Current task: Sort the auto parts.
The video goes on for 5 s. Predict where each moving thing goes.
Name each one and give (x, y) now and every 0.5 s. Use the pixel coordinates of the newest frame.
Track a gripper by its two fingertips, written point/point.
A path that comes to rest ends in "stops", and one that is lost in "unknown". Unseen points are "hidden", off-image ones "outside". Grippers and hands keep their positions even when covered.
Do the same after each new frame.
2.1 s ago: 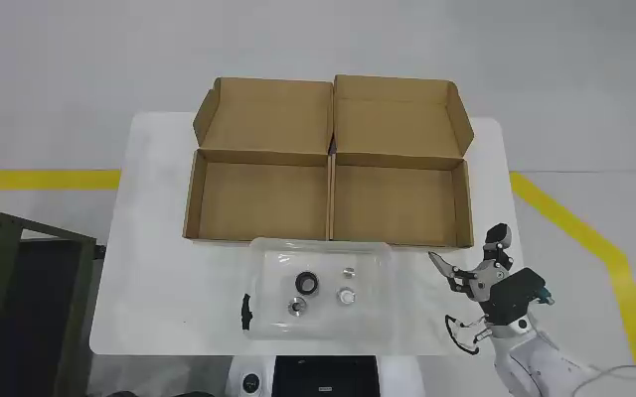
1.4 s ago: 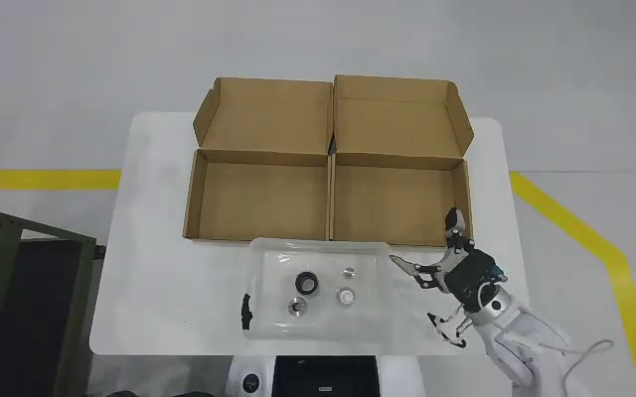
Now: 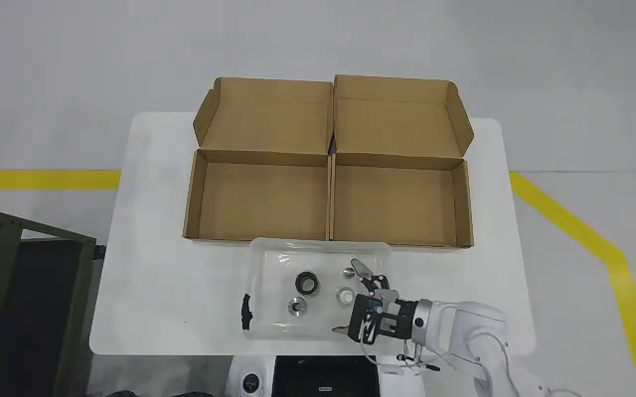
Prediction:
white plastic bottle: (345, 296) (345, 296) (345, 296) (344, 294) (344, 278) (357, 258) (373, 237) (372, 225) (358, 210) (355, 202) (354, 196)
robot's right gripper: (333, 333)/(350, 262) (334, 326)/(348, 270) (335, 307)/(342, 281) (332, 308)/(338, 285) (333, 293)/(340, 269) (354, 255)/(363, 233) (372, 237)/(378, 218) (370, 227)/(379, 209) (346, 213)/(359, 198) (345, 189)/(359, 176) (348, 183)/(362, 171)

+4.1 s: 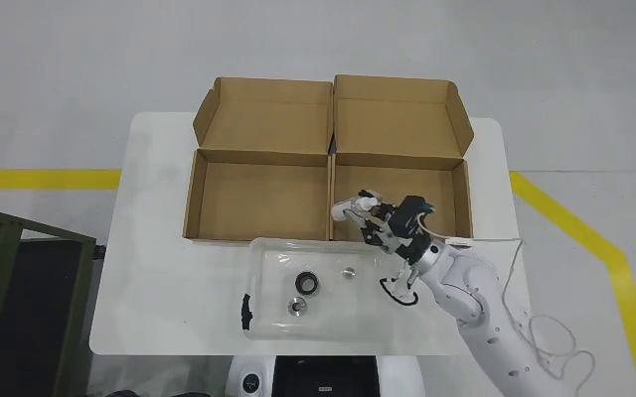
white plastic bottle: (355, 207) (354, 201) (354, 194) (354, 188) stops
robot's right gripper: (344, 210)/(357, 195) (347, 186)/(361, 172) (348, 185)/(362, 172) (338, 198)/(367, 171) (338, 219)/(382, 169) (320, 291)/(349, 221) (323, 314)/(345, 246) (329, 316)/(348, 251) (335, 308)/(353, 252) (339, 291)/(349, 259) (340, 276)/(342, 269)

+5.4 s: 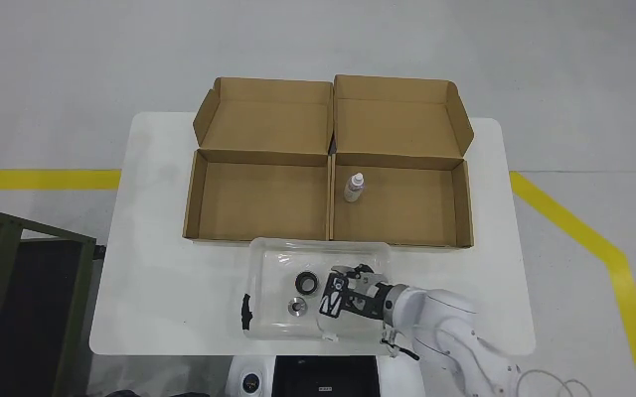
small silver-capped vial: (337, 275) (334, 276) (336, 264) (344, 254) (350, 246) (356, 230) (370, 210) (376, 203) (375, 201) (370, 200) (370, 200)
robot's right gripper: (333, 280)/(335, 272) (329, 279)/(332, 270) (331, 271)/(334, 262) (344, 251)/(347, 242) (347, 250)/(350, 241) (349, 233)/(353, 225) (364, 211)/(369, 205) (368, 202)/(373, 197) (367, 201)/(372, 196) (358, 207)/(376, 187) (355, 217)/(377, 187)

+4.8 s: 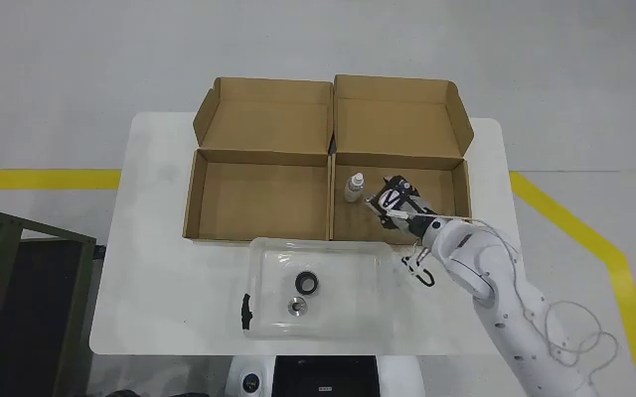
black cylindrical sleeve: (307, 283) (307, 283) (307, 283) (307, 283) (306, 282) (306, 280) (300, 280) (294, 278) (301, 273) (322, 266) (332, 259)
robot's right gripper: (365, 205)/(386, 181) (331, 247)/(350, 209) (308, 289)/(320, 245) (304, 302)/(312, 260) (301, 300)/(308, 264) (297, 297)/(304, 262) (293, 293)/(299, 265) (287, 293)/(292, 263) (290, 291)/(296, 258) (317, 278)/(325, 244) (333, 272)/(341, 239)

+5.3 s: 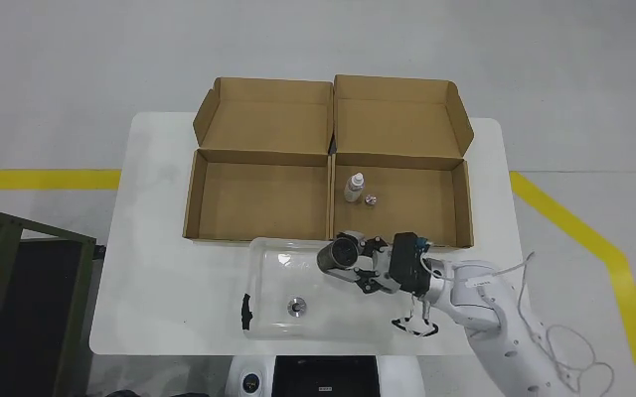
black cylindrical sleeve: (338, 255) (325, 245) (312, 219) (305, 191) (302, 180) stops
robot's right gripper: (328, 269)/(337, 238) (314, 261)/(323, 232) (299, 232)/(311, 204) (292, 201)/(306, 176) (290, 189)/(304, 167) (291, 187)/(305, 165) (292, 191)/(308, 166) (288, 189)/(307, 158) (282, 222)/(301, 181) (284, 280)/(296, 233) (292, 315)/(299, 268)

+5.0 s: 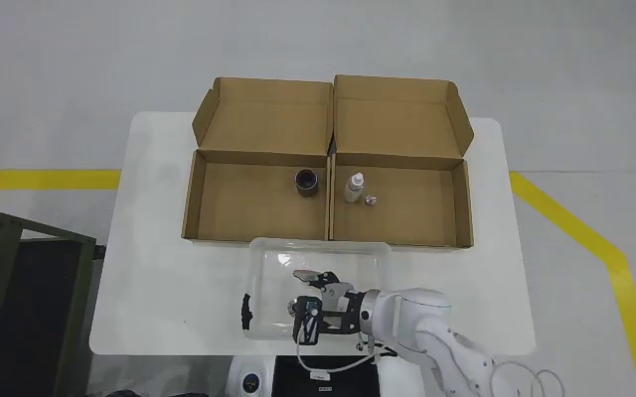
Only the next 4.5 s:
silver metal bushing: (297, 307) (297, 307) (297, 306) (295, 304) (294, 298) (303, 275) (321, 259) (345, 247) (349, 239) (327, 230)
robot's right gripper: (293, 316)/(299, 270) (295, 328)/(298, 279) (293, 324)/(296, 283) (291, 312)/(291, 294) (285, 309)/(286, 290) (288, 284)/(292, 265) (313, 268)/(319, 248) (338, 254)/(345, 234) (344, 246)/(352, 227) (315, 236)/(322, 219)

